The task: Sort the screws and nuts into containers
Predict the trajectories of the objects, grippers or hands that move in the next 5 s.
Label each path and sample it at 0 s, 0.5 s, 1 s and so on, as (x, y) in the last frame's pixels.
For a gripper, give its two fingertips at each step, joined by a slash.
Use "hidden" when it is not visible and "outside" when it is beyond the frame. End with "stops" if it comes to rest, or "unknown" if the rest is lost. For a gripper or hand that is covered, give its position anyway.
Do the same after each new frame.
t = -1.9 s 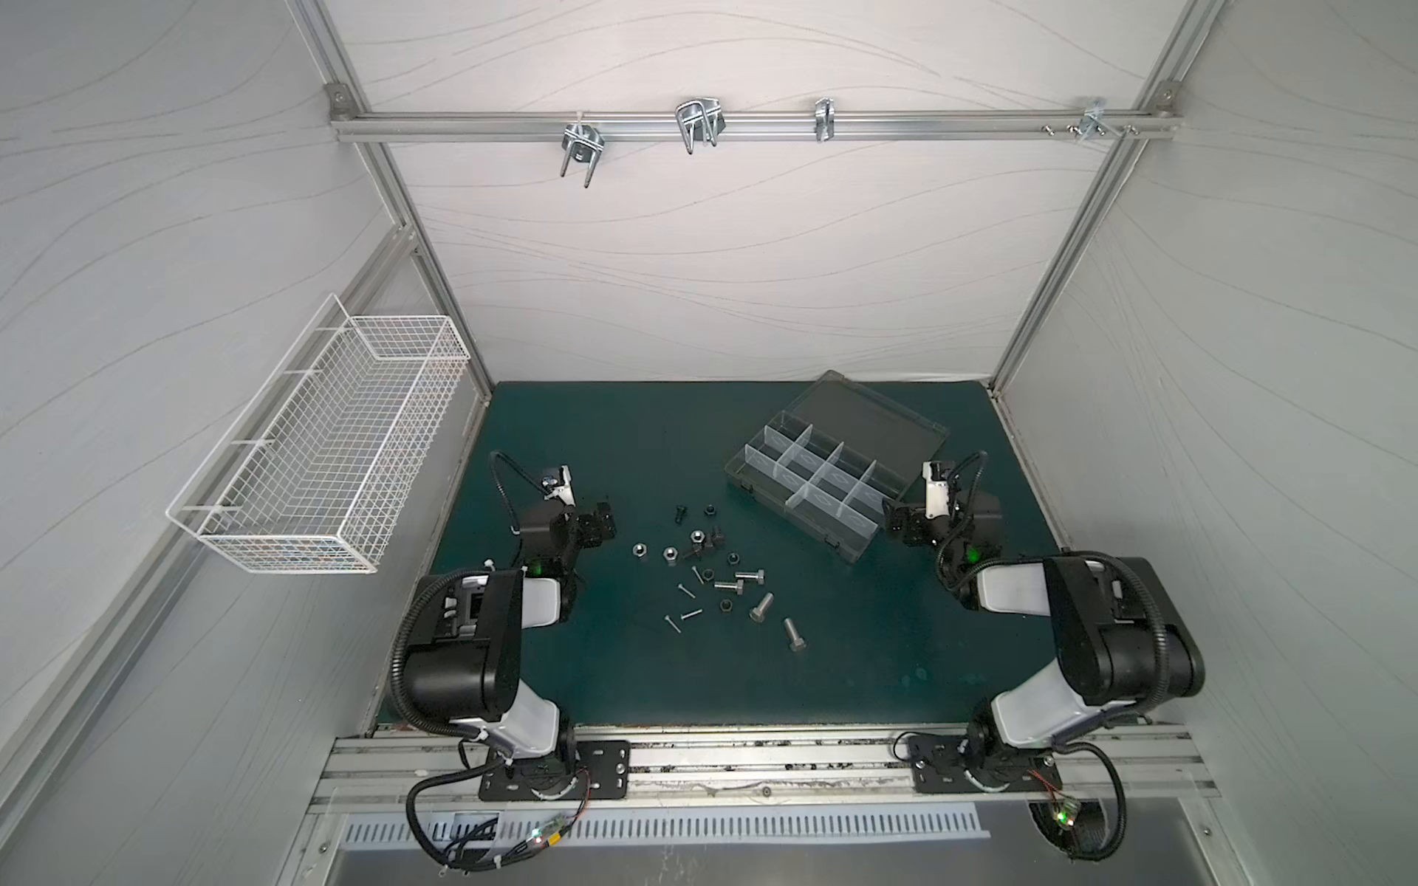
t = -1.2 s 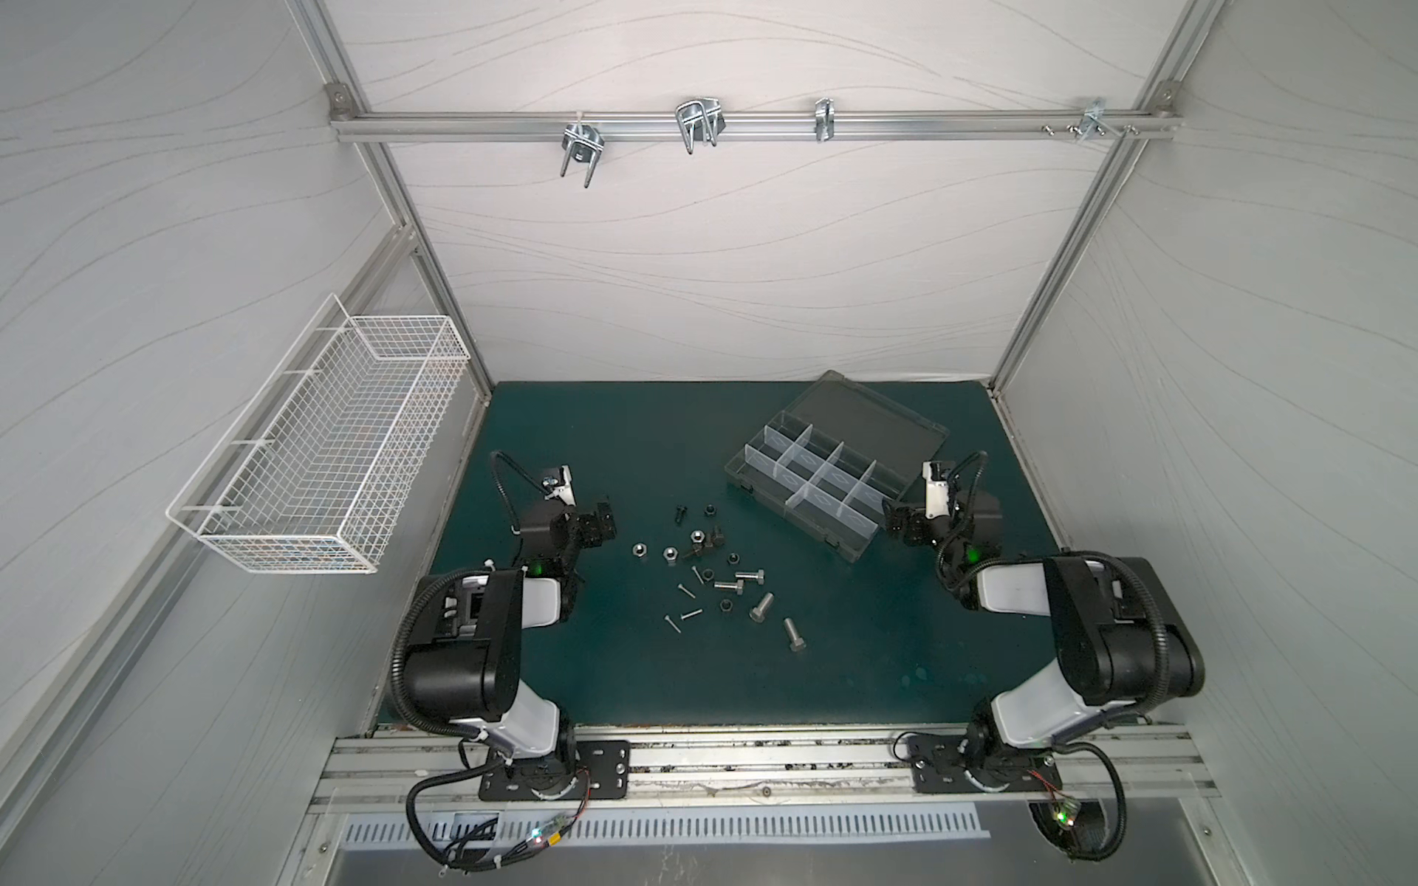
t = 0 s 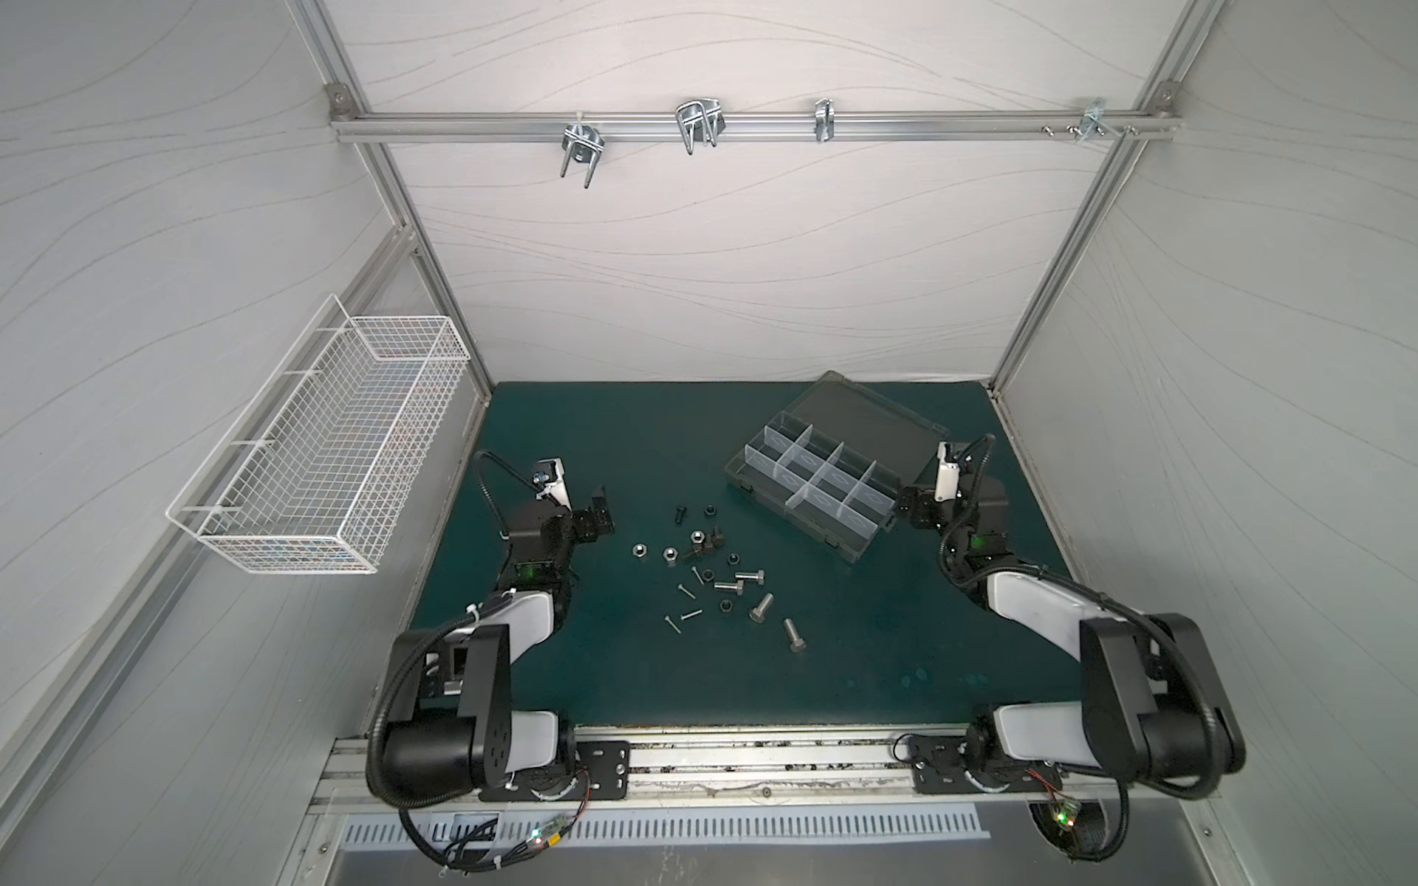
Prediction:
left gripper: (600, 492)/(607, 514) (629, 492)/(638, 514) (623, 521)/(638, 543) stops
right gripper: (900, 514)/(904, 492) (846, 532)/(846, 505) (807, 643)/(798, 612) (798, 654)/(791, 629) (794, 648)/(793, 629) (799, 597)/(799, 579) (830, 535)/(833, 520) (832, 533)/(834, 518) (821, 540)/(814, 518) (782, 579)/(769, 552) (757, 615)/(744, 588)

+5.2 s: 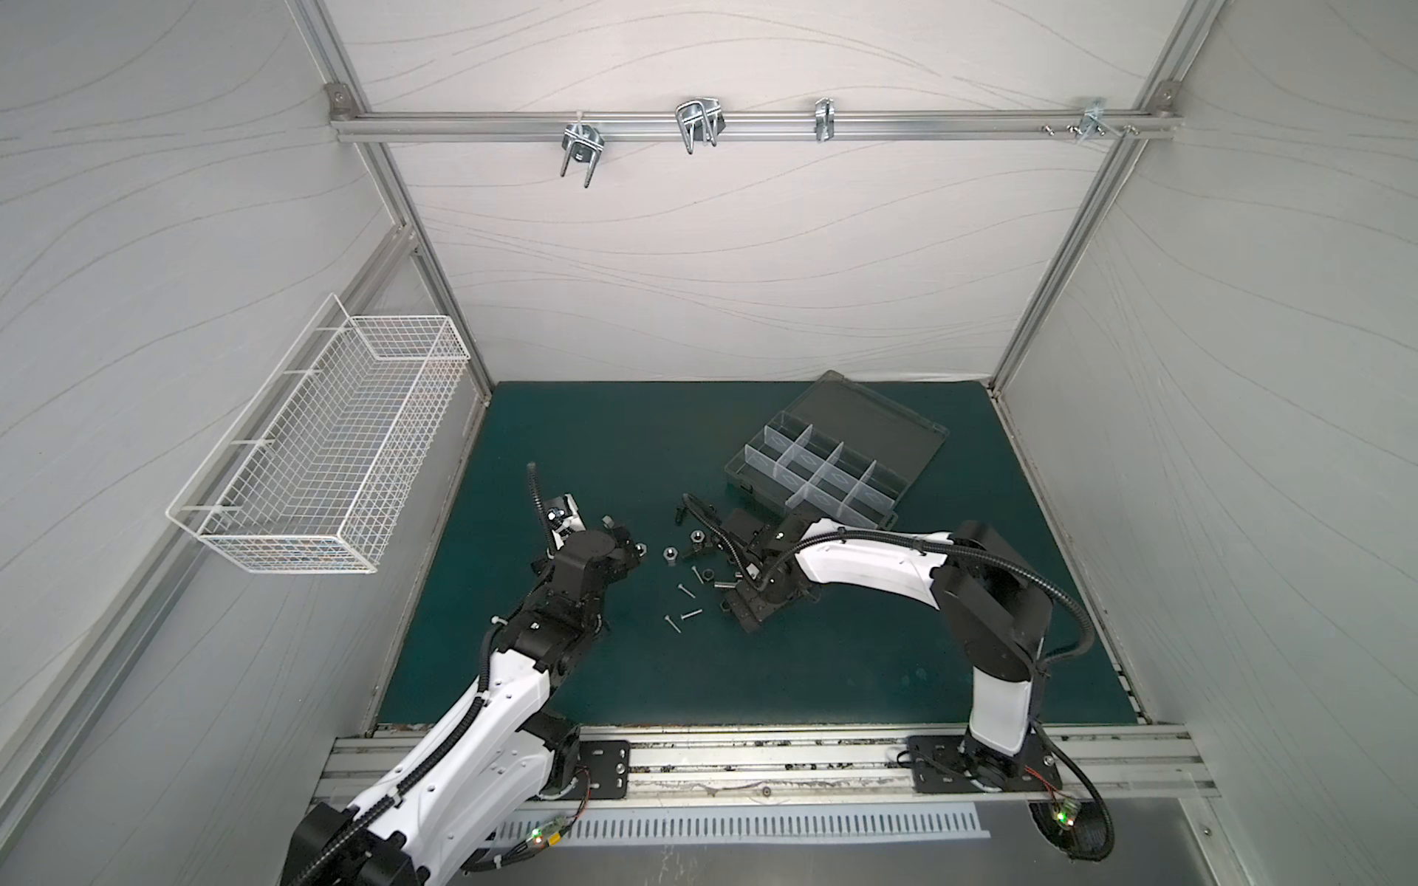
right gripper: (749, 627)/(736, 600) (751, 629)/(740, 602) (767, 627)/(753, 600) (770, 619)/(757, 598) (769, 614)/(756, 596) (771, 615)/(759, 599) (776, 606)/(767, 595) (802, 566)/(794, 555) (829, 527)/(820, 516) (829, 529)/(815, 516) (820, 527)/(806, 512)

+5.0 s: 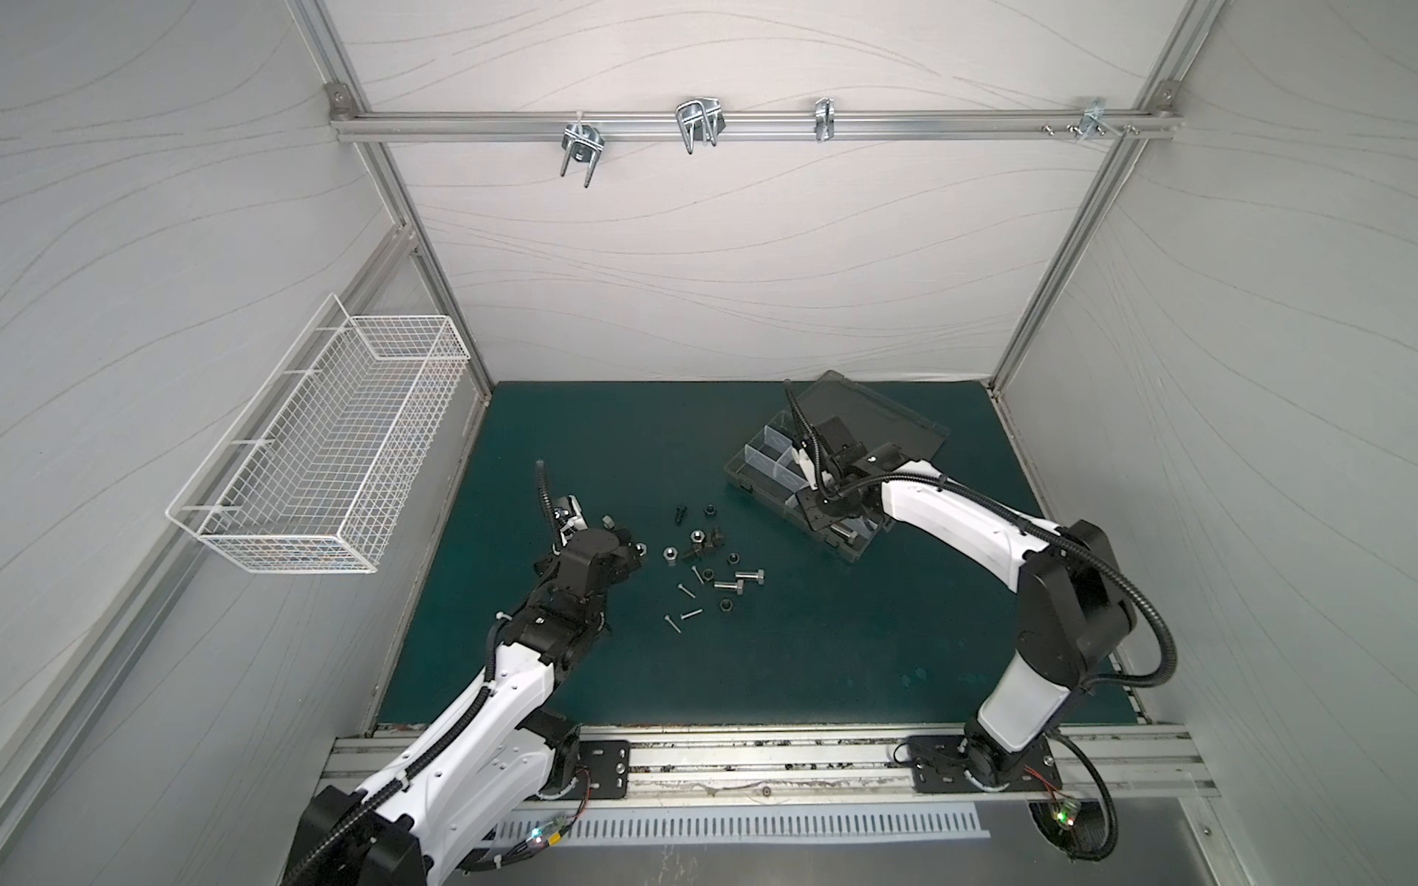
large silver bolt: (749, 576) (749, 576) hidden hidden hidden hidden hidden hidden hidden (789, 565) (776, 583)
right gripper: (820, 527)/(806, 512) (787, 569)/(770, 548) (772, 586)/(755, 565) (765, 592)/(748, 571) (763, 590)/(747, 570) (761, 588)/(747, 570) (758, 585)/(749, 571) (758, 585)/(749, 571) (772, 575)/(764, 563) (791, 562)/(782, 553) (796, 558)/(786, 548)

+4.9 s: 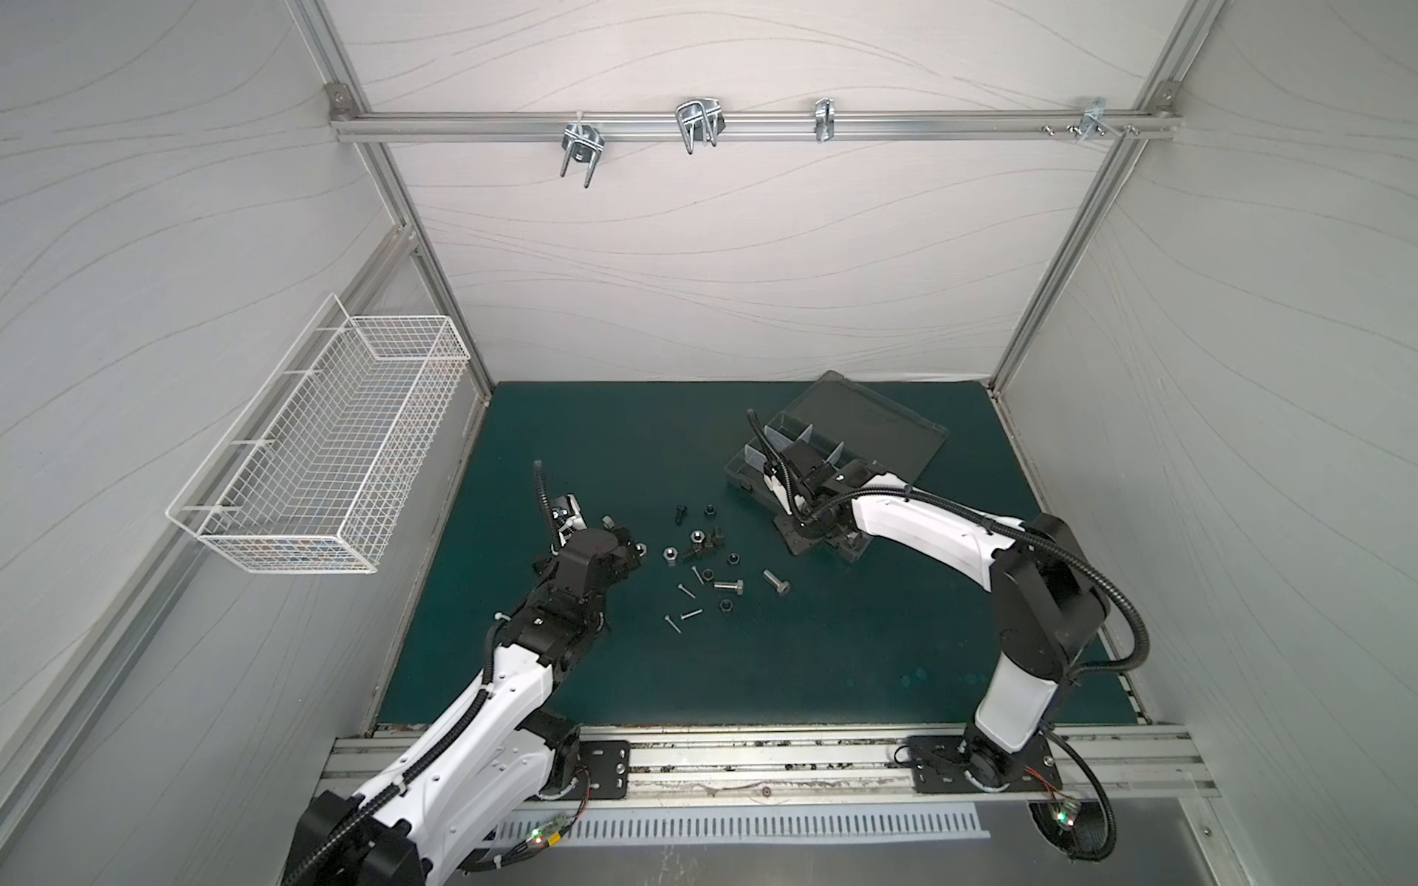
right gripper: (800, 552)/(791, 543) (782, 583)/(764, 567) (780, 589)/(771, 578) (782, 578)/(773, 569) (831, 523)/(822, 514) (821, 532)/(809, 520) (794, 546)/(777, 530) (752, 585)/(732, 569) (739, 595)/(721, 580) (734, 594)/(724, 582) (749, 586)/(740, 575)

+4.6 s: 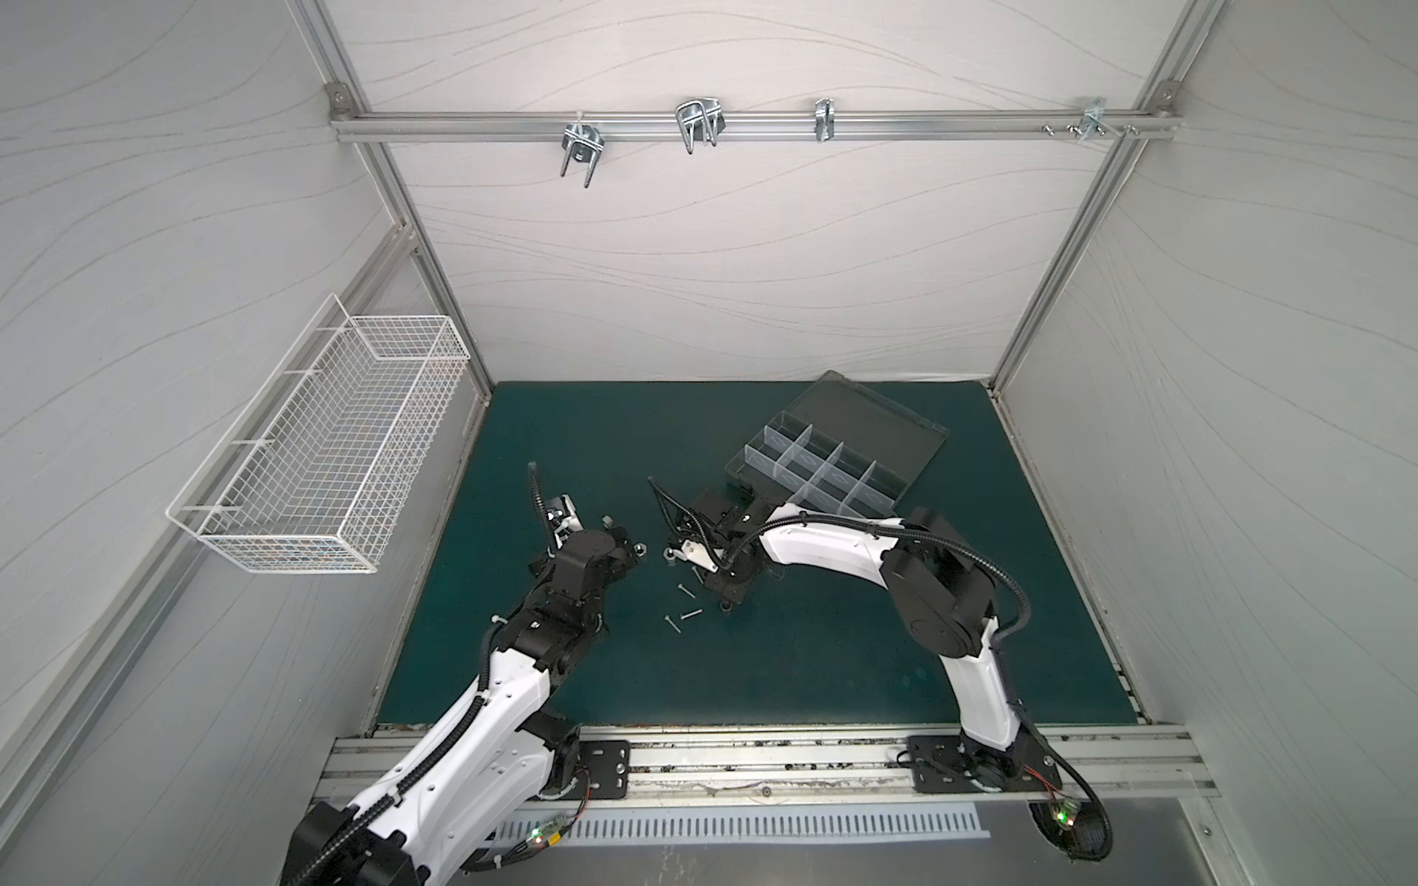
left gripper: (616, 529)/(631, 552) (615, 529)/(630, 552) (614, 529)/(629, 552) (614, 529)/(629, 552) (614, 529)/(629, 552) (623, 529)/(638, 552) (642, 532)/(662, 527) (626, 530)/(647, 524) (609, 528)/(631, 522) (605, 527)/(620, 521) (605, 527)/(618, 521)
right gripper: (733, 594)/(724, 583) (753, 584)/(744, 573) (782, 556)/(773, 545) (803, 540)/(794, 529) (824, 525)/(815, 514) (826, 525)/(811, 512) (831, 527)/(818, 509) (824, 530)/(812, 509) stops

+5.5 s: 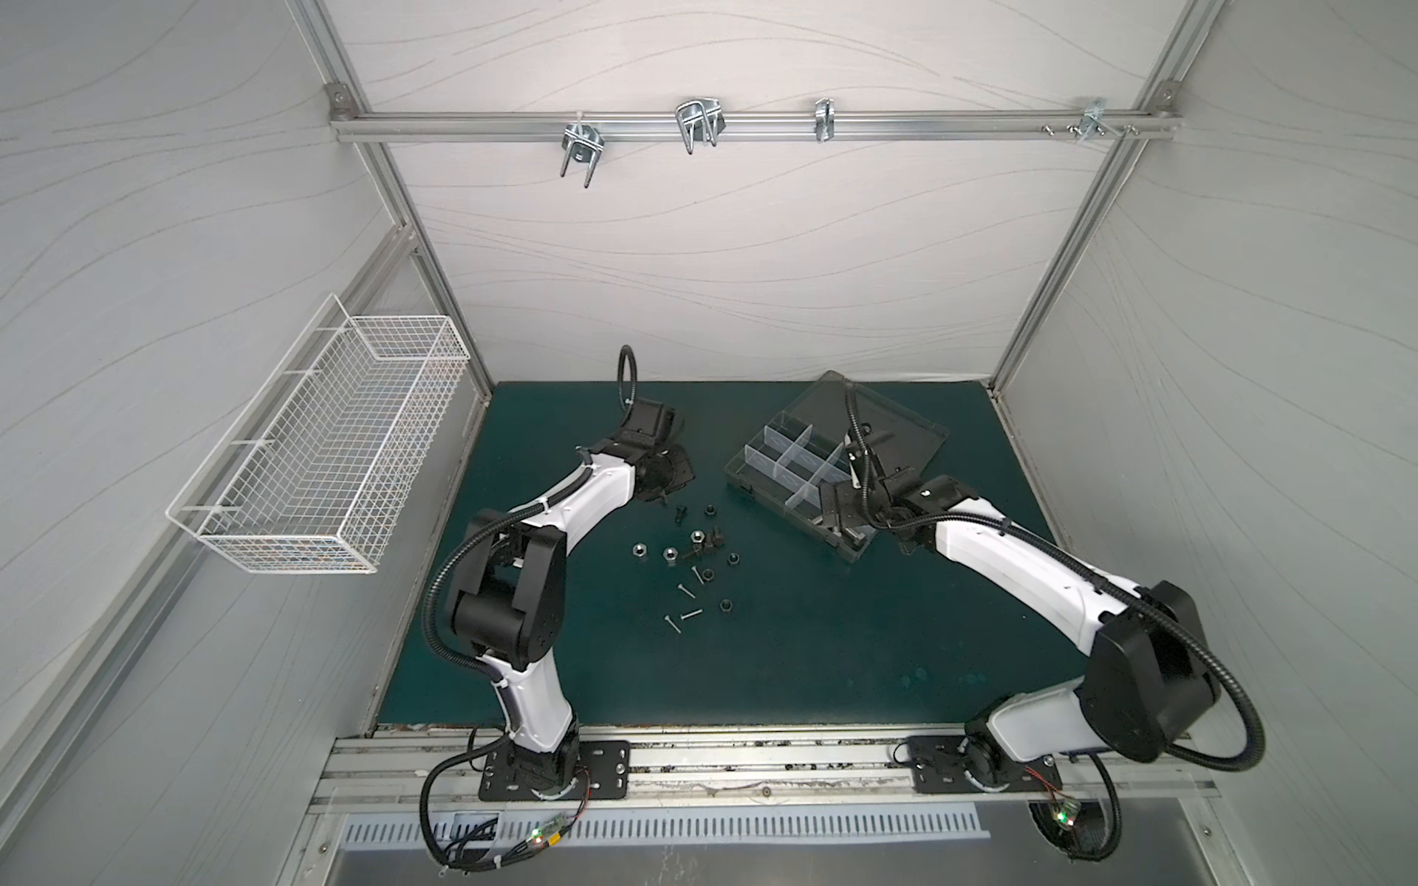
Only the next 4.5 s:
left gripper: (667, 490)/(680, 483) (717, 467)/(730, 460) (760, 448)/(774, 441) (764, 452)/(778, 445) (740, 467)/(761, 459) (676, 512)/(698, 503) (640, 537)/(665, 528) (628, 553)/(652, 546) stops

